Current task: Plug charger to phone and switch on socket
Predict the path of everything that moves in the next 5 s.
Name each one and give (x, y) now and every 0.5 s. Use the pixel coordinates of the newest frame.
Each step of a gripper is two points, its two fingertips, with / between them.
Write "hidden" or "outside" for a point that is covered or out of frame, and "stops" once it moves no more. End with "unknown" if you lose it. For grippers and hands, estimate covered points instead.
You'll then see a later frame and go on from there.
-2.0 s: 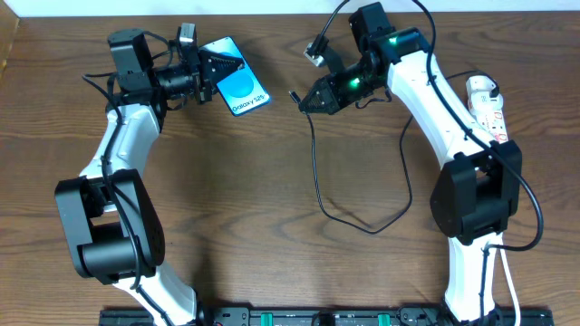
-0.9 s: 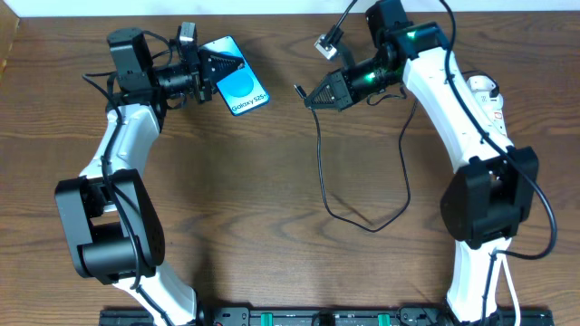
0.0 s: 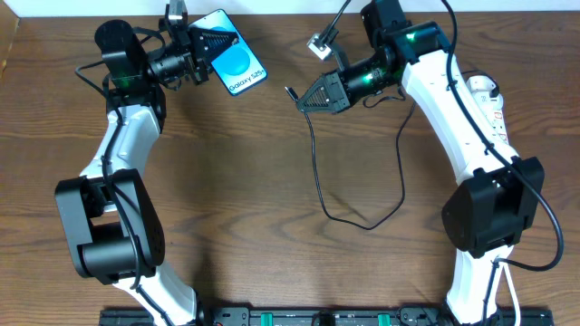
blue Galaxy smartphone: (228, 53) (227, 51) (224, 52) (222, 52) (220, 51) (219, 50) (225, 47) (226, 43) (224, 38) (232, 67) (244, 99)
black charger cable: (378, 150) (363, 149) (357, 146) (356, 145) (355, 144) (355, 143) (352, 142) (350, 141) (350, 139) (350, 150) (353, 163)
robot's left gripper: (237, 41)/(237, 40) (236, 40)/(236, 39) (232, 41)/(232, 40) (232, 41)/(232, 40) (231, 40)/(231, 39) (229, 39)/(229, 38) (242, 40)/(242, 39) (242, 34)/(242, 33) (239, 29)/(239, 28) (244, 49)/(245, 49) (252, 99)/(253, 98)
robot's right gripper: (298, 106)/(298, 106) (268, 119)/(268, 119) (258, 117)/(258, 117) (259, 108)/(259, 108) (259, 106)/(259, 106) (256, 102)/(256, 102) (250, 104)/(250, 104) (250, 97)/(250, 97) (249, 91)/(249, 91) (270, 98)/(279, 98) (310, 98)/(321, 98)

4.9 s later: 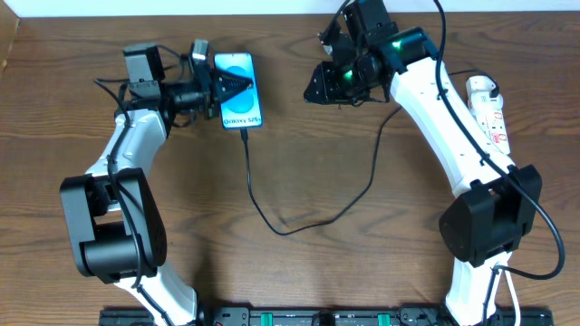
blue Galaxy smartphone: (238, 91) (259, 122) (261, 139) (259, 144) (259, 146) (260, 147) (264, 146) stops
black charger cable: (350, 159) (361, 173) (365, 179) (365, 180) (365, 181) (367, 181) (371, 180) stops
robot's left gripper: (250, 84)/(250, 83) (271, 121)/(272, 120) (269, 136)/(270, 136) (264, 141)/(265, 141) (260, 143)/(264, 141) (258, 145)/(265, 141) (257, 145)/(265, 140) (253, 145)/(263, 140) (246, 144)/(257, 138) (239, 141)/(250, 136) (213, 123)/(226, 117)
robot's right gripper: (306, 96)/(317, 97) (313, 100)/(325, 99) (315, 101)/(326, 100) (316, 102)/(327, 101) (316, 102)/(327, 101) (316, 102)/(327, 101) (317, 102)/(327, 101) (317, 102)/(328, 101) stops

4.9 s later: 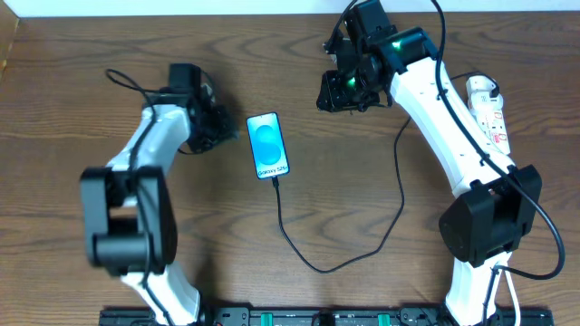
robot's left gripper: (219, 133)/(231, 128) (200, 101)/(217, 95) (191, 99)/(219, 89) stops
robot's right gripper: (320, 104)/(331, 103) (338, 98)/(347, 98) (412, 67)/(423, 68) (504, 67)/(510, 70) (504, 94)/(504, 94) (520, 99)/(520, 99) (512, 103)/(512, 103) (506, 108)/(506, 108) (505, 107)/(505, 107) (504, 109)/(504, 109) (502, 111)/(502, 111)

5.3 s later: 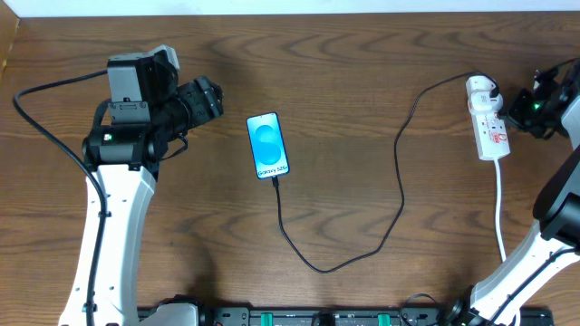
robot's right gripper: (501, 112)/(501, 112) (499, 113)/(499, 113) (501, 113)/(501, 113) (563, 89)/(564, 90) (470, 73)/(480, 72) (412, 101)/(464, 92) (418, 79)/(474, 69) (422, 119)/(478, 109) (422, 175)/(475, 168) (420, 185)/(470, 177) (420, 185)/(470, 177)

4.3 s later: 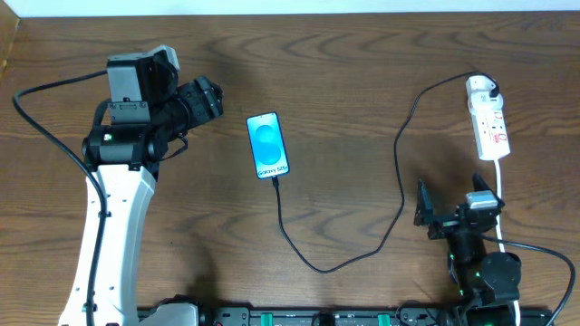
robot's left gripper: (189, 100)/(221, 88) (189, 100)/(221, 89) (189, 100)/(221, 89) (187, 103)/(219, 91) (172, 109)/(209, 105) (176, 144)/(213, 145) (176, 171)/(223, 177) (174, 179)/(221, 185) stops

